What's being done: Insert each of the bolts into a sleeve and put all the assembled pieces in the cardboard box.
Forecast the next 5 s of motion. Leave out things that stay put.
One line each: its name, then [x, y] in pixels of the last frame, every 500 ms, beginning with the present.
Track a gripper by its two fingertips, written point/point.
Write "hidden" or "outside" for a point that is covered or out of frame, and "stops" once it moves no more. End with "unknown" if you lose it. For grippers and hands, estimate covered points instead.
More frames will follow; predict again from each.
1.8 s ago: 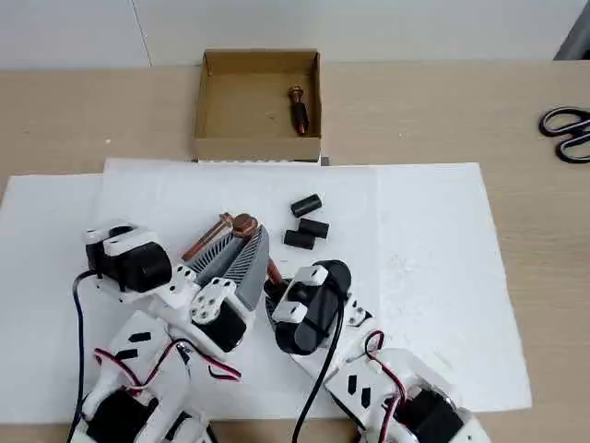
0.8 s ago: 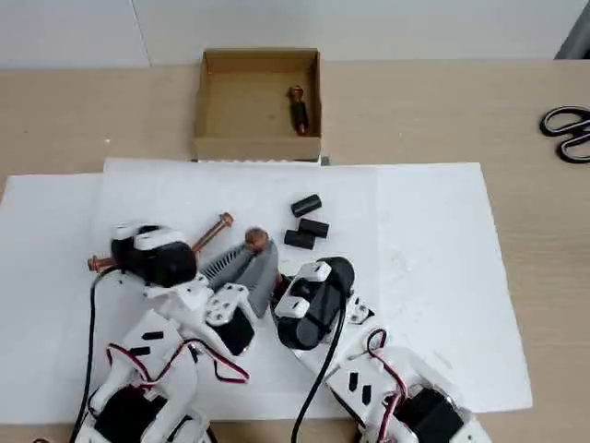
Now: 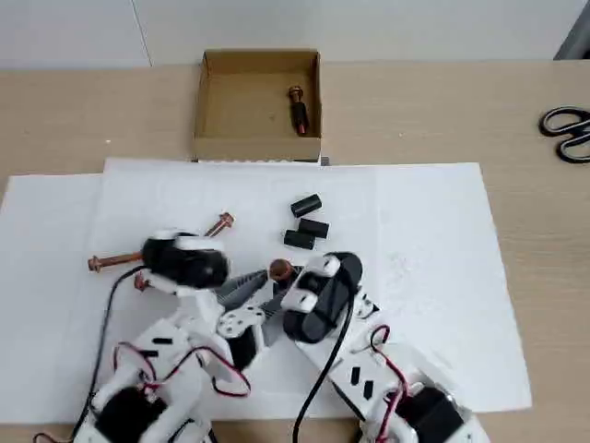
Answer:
copper bolt: [288, 289] [288, 288] [315, 268] [315, 271] [311, 239] [305, 184] [298, 128] [293, 120] [288, 112] [287, 114] [289, 117]
black sleeve: [290, 289] [290, 289] [316, 269] hidden hidden hidden [298, 129] hidden hidden hidden hidden
left gripper: [268, 271]/[295, 281] [243, 264]/[293, 280] [236, 257]/[242, 258] [198, 264]/[205, 266] [184, 267]/[191, 269] stops
right gripper: [281, 292]/[301, 277] [281, 289]/[301, 274] [304, 266]/[326, 256] [306, 272]/[326, 261] [302, 243]/[322, 231] [295, 189]/[315, 177] [288, 135]/[308, 124] [283, 127]/[303, 117] [278, 119]/[299, 109] [276, 119]/[300, 109] [275, 129]/[302, 114]

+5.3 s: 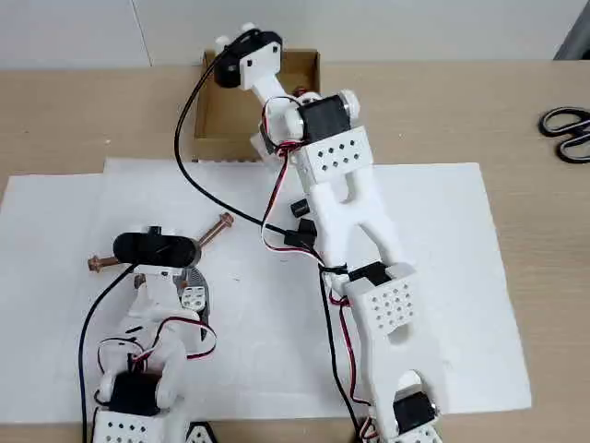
black sleeve: [299, 240] [299, 240] [299, 240] hidden hidden hidden [301, 242] [320, 225] [372, 225] [385, 247] [393, 264]
left gripper: [187, 266]/[195, 268] [177, 265]/[184, 266] [166, 264]/[174, 265] [155, 263]/[162, 264] [142, 262]/[150, 263] [135, 262]/[142, 263] [135, 262]/[142, 263] [141, 258]/[148, 258] [172, 251]/[180, 252] [176, 229]/[189, 229] [187, 215]/[205, 218]
right gripper: [275, 139]/[301, 120] [282, 172]/[304, 152] [289, 205]/[307, 184] [292, 226]/[308, 205] [292, 240]/[306, 219] [293, 248]/[305, 228] [294, 248]/[304, 231] [309, 228]/[322, 212] [360, 226]/[380, 215] [373, 246]/[393, 236] [381, 262]/[401, 253]

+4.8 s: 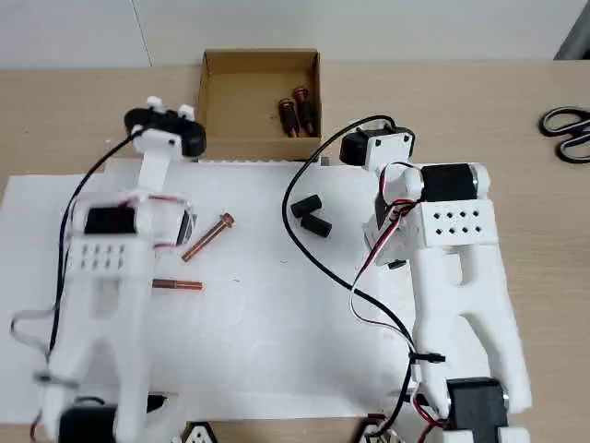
copper bolt: [208, 236] [208, 236] [209, 236] [211, 237] [213, 234] [200, 205] [185, 174] [207, 194] [260, 230] [269, 261] [274, 260]
black sleeve: [393, 259] [393, 270] [393, 274] [393, 273] [395, 269] hidden hidden hidden hidden hidden hidden
left gripper: [179, 215]/[195, 215] [200, 215]/[220, 224] [211, 215]/[232, 227] [213, 220]/[233, 233] [217, 218]/[230, 227] [200, 185]/[217, 192] [175, 150]/[199, 153] [184, 172]/[205, 163] [242, 209]/[262, 205] [250, 242]/[272, 238] [253, 240]/[276, 236]
right gripper: [381, 258]/[401, 249] [381, 268]/[401, 259] [381, 272]/[401, 263] [381, 272]/[402, 262] [392, 265]/[412, 257] [400, 266]/[421, 260] [390, 279]/[412, 269] [348, 270]/[371, 259] [299, 289]/[321, 277] [295, 292]/[317, 280] [286, 298]/[308, 285]

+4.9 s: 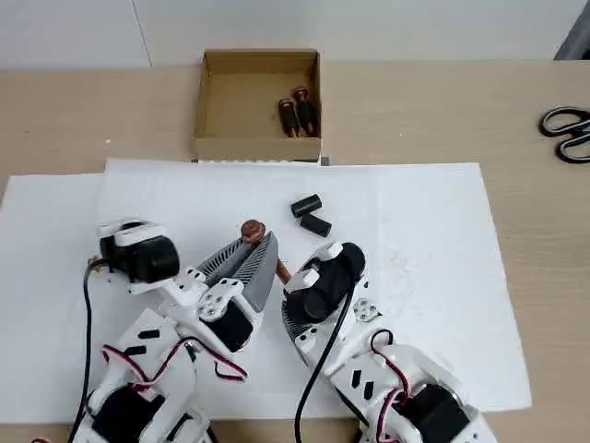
copper bolt: [270, 257] [289, 275] [298, 294] [305, 296] [313, 290] [339, 261] [318, 181] [285, 108] [276, 104] hidden hidden
left gripper: [249, 237]/[272, 233] [269, 252]/[290, 250] [279, 274]/[299, 281] [270, 267]/[307, 301] [227, 248]/[250, 256] [192, 251]/[199, 253] [195, 258]/[202, 259] stops
right gripper: [286, 298]/[308, 285] [287, 298]/[309, 285] [288, 299]/[310, 286] [292, 295]/[314, 282] [299, 286]/[321, 274] [325, 257]/[347, 247] [305, 182]/[327, 172] [274, 113]/[295, 103] [266, 112]/[287, 103] [267, 119]/[291, 109] [267, 126]/[295, 115]

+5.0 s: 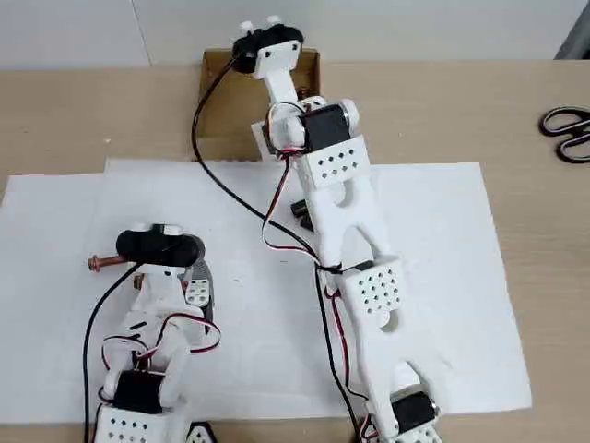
black sleeve: [315, 225] [315, 225] [315, 225] [315, 225] [315, 225] [317, 228] [321, 233] [333, 228] [366, 233] [406, 264] [412, 272]
left gripper: [195, 258]/[202, 259] [195, 258]/[202, 259] [195, 258]/[202, 259] [195, 258]/[202, 259] [195, 258]/[202, 259] [195, 258]/[202, 259] [195, 258]/[202, 259] [195, 258]/[202, 259] [190, 252]/[198, 254] [167, 228]/[176, 229] [139, 219]/[147, 217]
right gripper: [267, 126]/[295, 115] [273, 145]/[300, 133] [302, 199]/[324, 180] [303, 213]/[323, 193] [304, 227]/[322, 207] [307, 234]/[322, 216] [310, 237]/[325, 221] [321, 229]/[338, 215] [354, 231]/[374, 221] [395, 257]/[416, 253] [402, 264]/[423, 262]

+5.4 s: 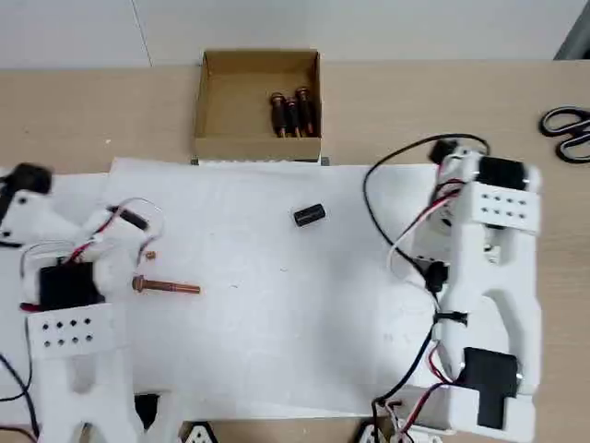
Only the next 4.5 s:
black sleeve: [436, 275] [448, 293] [449, 295] [450, 297] [450, 300] [448, 307] [445, 313] [448, 304] [440, 293] [426, 279]
copper bolt: [122, 260] [122, 260] [122, 260] [122, 260] [122, 260] [122, 260] [122, 258] [122, 260] [141, 228] [174, 173]
left gripper: [118, 234]/[124, 227] [103, 258]/[110, 240] [106, 265]/[113, 245] [109, 272]/[116, 250] [110, 276]/[118, 252] [107, 268]/[115, 245] [111, 269]/[118, 251] [111, 268]/[117, 252] [127, 228]/[135, 214] [153, 163]/[167, 150]
right gripper: [426, 266]/[447, 268] [440, 282]/[460, 288] [441, 284]/[461, 290] [442, 286]/[463, 293] [442, 289]/[463, 296] [440, 295]/[461, 301] [437, 301]/[458, 307] [439, 295]/[460, 301] [430, 289]/[453, 293] [414, 283]/[439, 283]

